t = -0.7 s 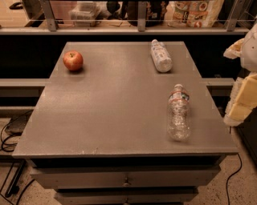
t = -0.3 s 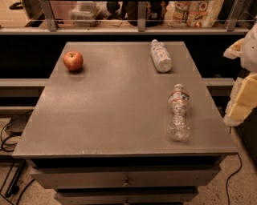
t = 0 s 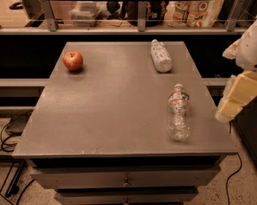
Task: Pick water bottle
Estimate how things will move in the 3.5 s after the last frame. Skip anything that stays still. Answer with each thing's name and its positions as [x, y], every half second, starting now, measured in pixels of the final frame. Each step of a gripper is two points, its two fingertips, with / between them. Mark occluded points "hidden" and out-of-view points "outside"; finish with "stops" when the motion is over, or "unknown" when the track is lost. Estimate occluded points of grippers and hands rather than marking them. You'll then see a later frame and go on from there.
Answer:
clear plastic water bottle: [179, 114] [179, 114] [179, 114] [179, 114] [179, 114] [183, 113] [186, 106] [185, 102]
robot gripper: [221, 118]/[225, 55] [197, 108]/[223, 63] [186, 104]/[221, 71] [179, 105]/[217, 81] [165, 106]/[209, 94] [164, 110]/[196, 104] [169, 107]/[191, 100] [171, 102]/[190, 95]

